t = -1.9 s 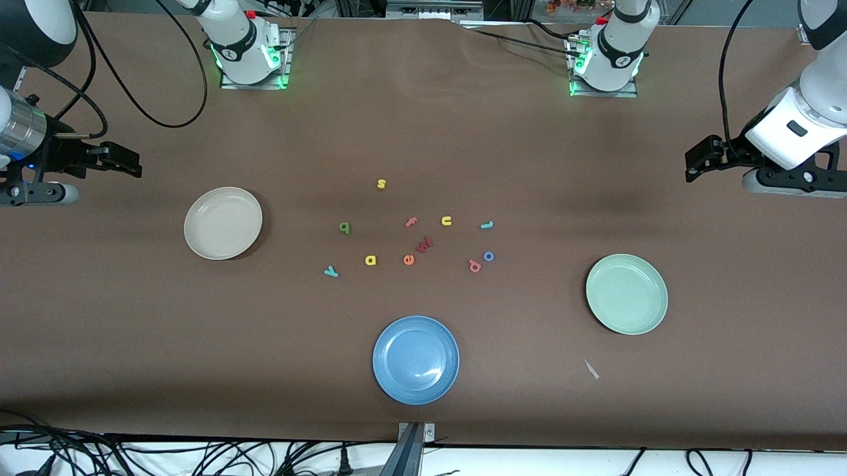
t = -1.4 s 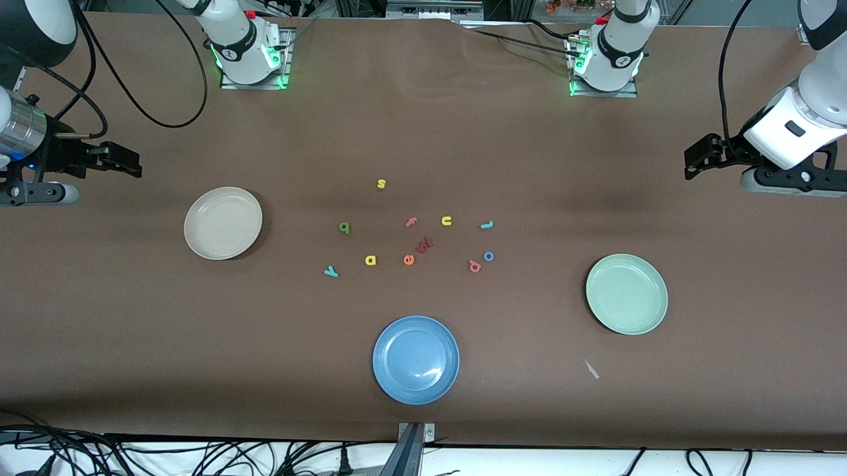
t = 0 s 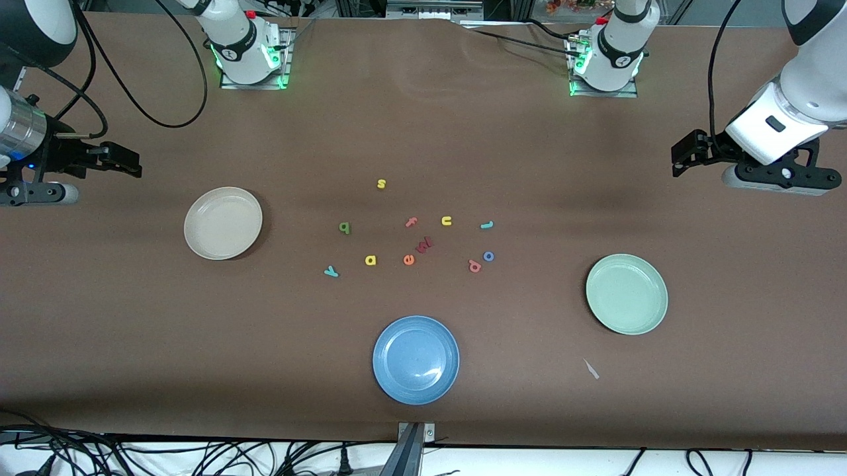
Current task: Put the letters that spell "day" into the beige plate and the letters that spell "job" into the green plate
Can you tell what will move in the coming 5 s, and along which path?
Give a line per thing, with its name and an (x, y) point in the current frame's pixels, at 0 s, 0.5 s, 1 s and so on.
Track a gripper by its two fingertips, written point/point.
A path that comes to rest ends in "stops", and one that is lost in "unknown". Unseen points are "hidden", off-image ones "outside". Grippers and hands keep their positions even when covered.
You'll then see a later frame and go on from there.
robot's left gripper: (676, 172)/(728, 177) (675, 172)/(727, 177) (674, 172)/(727, 177) (674, 172)/(727, 177) (674, 172)/(727, 177) (674, 167)/(726, 173) (674, 167)/(726, 172) (673, 167)/(726, 172) (673, 167)/(726, 172) (669, 170)/(721, 176) (605, 172)/(653, 185)
robot's right gripper: (88, 174)/(138, 173) (88, 174)/(138, 173) (88, 174)/(138, 173) (88, 173)/(138, 173) (88, 173)/(139, 172) (88, 173)/(139, 172) (88, 173)/(139, 172) (89, 172)/(140, 171) (95, 170)/(145, 169) (128, 171)/(177, 165) (189, 165)/(238, 162)

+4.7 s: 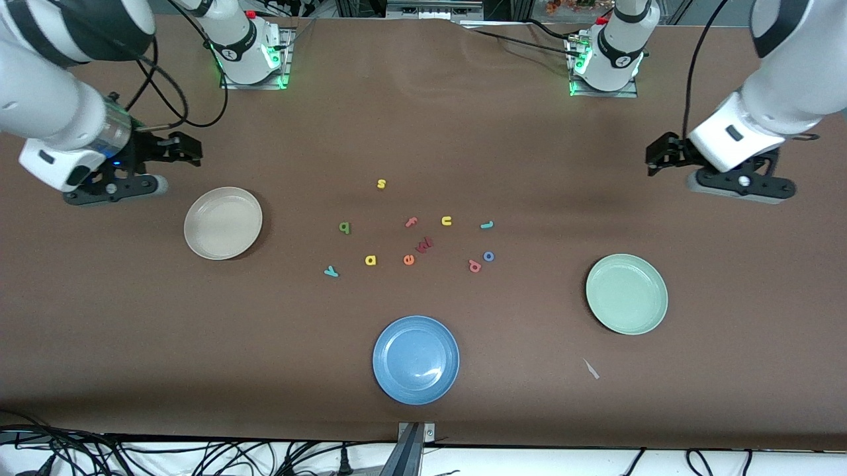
robot's left gripper: (650, 171)/(702, 180) (575, 188)/(620, 204) (520, 252)/(559, 266) (465, 267)/(499, 281) (464, 265)/(487, 277) (463, 261)/(483, 271) (469, 263)/(480, 269) (475, 263)/(486, 268) (546, 269)/(559, 273) (600, 272)/(614, 274) (609, 277)/(622, 280)
robot's right gripper: (147, 169)/(197, 162) (212, 170)/(260, 168) (263, 195)/(303, 194) (304, 208)/(340, 205) (315, 223)/(349, 217) (319, 231)/(352, 225) (323, 234)/(355, 230) (331, 230)/(354, 227) (336, 229)/(350, 228) (333, 229)/(343, 228) (268, 242)/(279, 240)

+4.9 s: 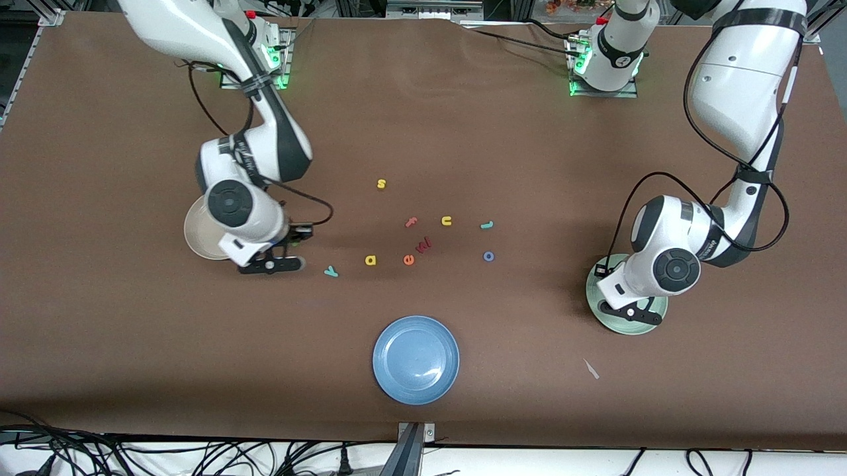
robot's left gripper: (608, 276)/(620, 279) (604, 275)/(632, 282) (572, 262)/(608, 272) (506, 255)/(543, 253) (474, 255)/(499, 249) (477, 254)/(495, 250) (479, 256)/(497, 252) (484, 255)/(492, 253) (487, 256)/(496, 253) (535, 258)/(545, 257) (595, 274)/(605, 276)
robot's right gripper: (282, 240)/(293, 239) (224, 242)/(234, 239) (210, 237)/(235, 229) (229, 246)/(263, 229) (279, 265)/(310, 244) (301, 280)/(328, 256) (311, 290)/(335, 264) (317, 290)/(334, 270) (325, 285)/(335, 274) (329, 281)/(333, 277) (328, 274)/(332, 270)

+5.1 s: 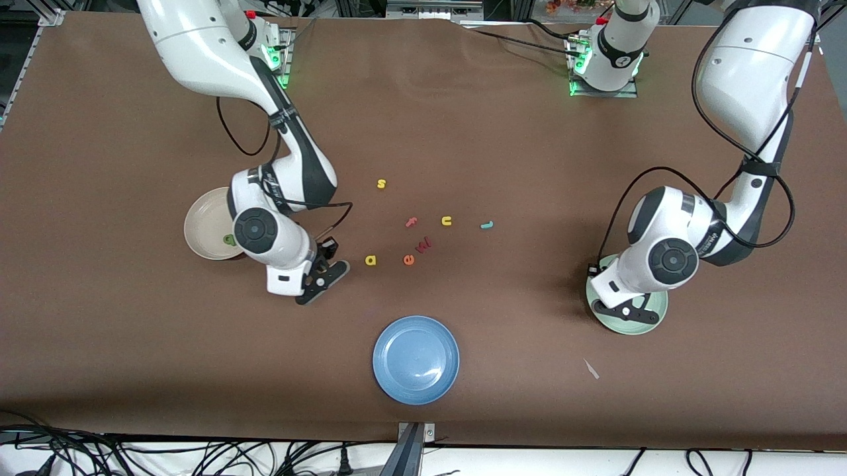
robot's left gripper: (601, 277)/(611, 279) (600, 283)/(610, 285) (592, 276)/(622, 283) (558, 254)/(595, 261) (495, 233)/(531, 225) (471, 237)/(494, 211) (471, 236)/(482, 205) (483, 240)/(487, 208) (481, 241)/(482, 217) (480, 239)/(480, 220) (479, 230)/(479, 227)
robot's right gripper: (321, 268)/(325, 265) (259, 257)/(263, 254) (225, 241)/(234, 238) (234, 243)/(267, 232) (294, 248)/(330, 242) (333, 256)/(368, 258) (346, 260)/(380, 259) (346, 260)/(380, 257) (358, 256)/(382, 254) (367, 257)/(376, 256) (356, 256)/(360, 256)

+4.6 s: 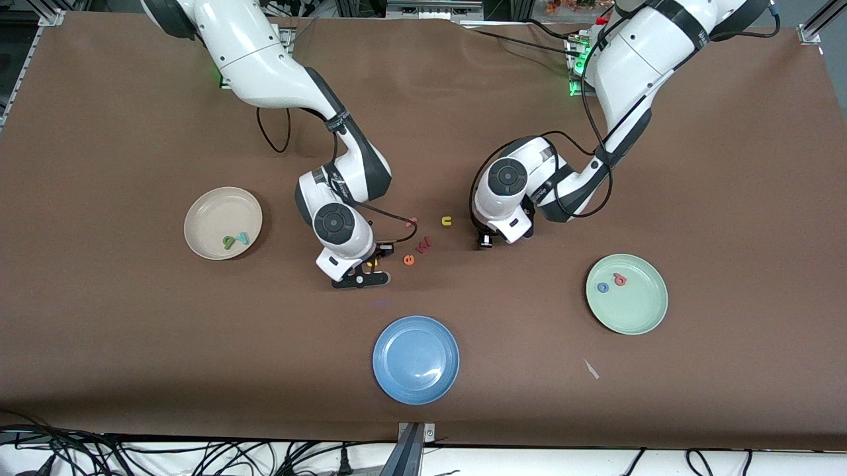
yellow letter a: (371, 263) (373, 270) (373, 270) (373, 270) (373, 270) (373, 270) (373, 270) (373, 270) (373, 270) (368, 270) (351, 270)
robot's left gripper: (480, 239)/(480, 220) (478, 229)/(478, 227) (482, 228)/(482, 225) (515, 235)/(516, 232) (557, 252)/(559, 250) (613, 270)/(616, 268) (631, 294)/(634, 293) (626, 303)/(631, 300) (614, 313)/(642, 298) (606, 298)/(643, 281) (628, 252)/(674, 240)
robot's right gripper: (367, 257)/(376, 256) (350, 257)/(354, 256) (295, 241)/(299, 240) (284, 242)/(298, 240) (313, 248)/(349, 247) (344, 257)/(379, 258) (351, 266)/(385, 266) (354, 268)/(384, 268) (358, 269)/(381, 269) (363, 269)/(378, 270) (367, 269)/(378, 269)

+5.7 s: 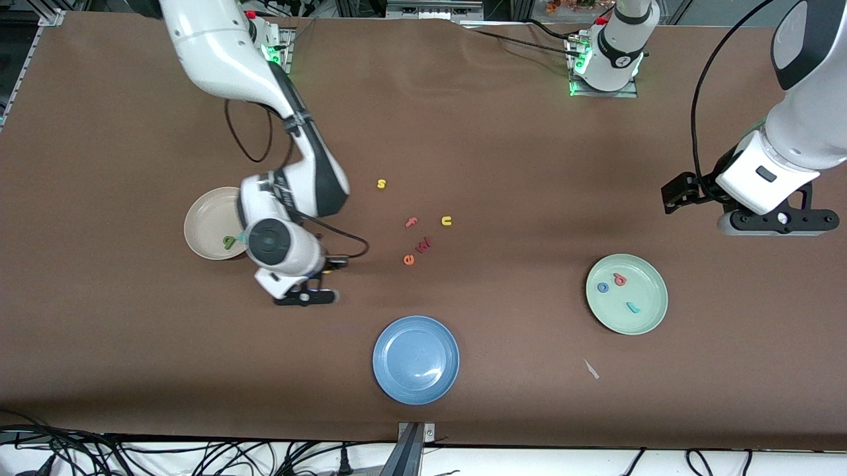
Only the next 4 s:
yellow letter a: (327, 271) (247, 240) (227, 226) stops
robot's left gripper: (668, 207)/(721, 207) (657, 172)/(708, 175) (666, 168)/(718, 170) (676, 172)/(727, 174) (697, 173)/(748, 176) (702, 168)/(755, 172) (701, 166)/(754, 170) (694, 165)/(748, 170) (688, 158)/(742, 164)
robot's right gripper: (314, 266)/(327, 265) (243, 236)/(255, 234) (210, 222)/(225, 219) (205, 220)/(242, 217) (204, 207)/(244, 206) (183, 204)/(227, 199) (99, 162)/(149, 161) (88, 154)/(139, 154) (88, 154)/(138, 154)

